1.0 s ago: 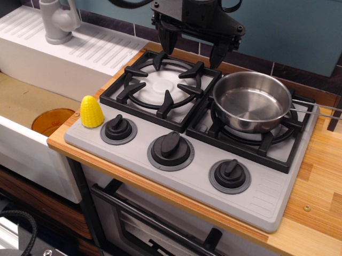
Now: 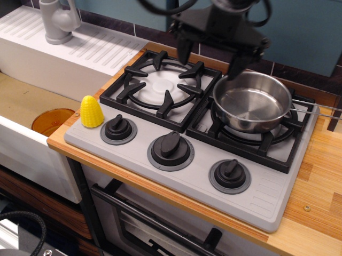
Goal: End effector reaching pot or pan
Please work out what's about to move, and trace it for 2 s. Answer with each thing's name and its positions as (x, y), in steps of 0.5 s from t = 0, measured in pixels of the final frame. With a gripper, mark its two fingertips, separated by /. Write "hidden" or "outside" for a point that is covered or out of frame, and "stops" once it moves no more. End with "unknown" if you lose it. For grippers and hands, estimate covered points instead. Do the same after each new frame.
black robot gripper: (183, 64)/(231, 79) (212, 66)/(257, 82) (200, 69)/(244, 84) (196, 77)/(239, 92) (198, 97)/(237, 109)

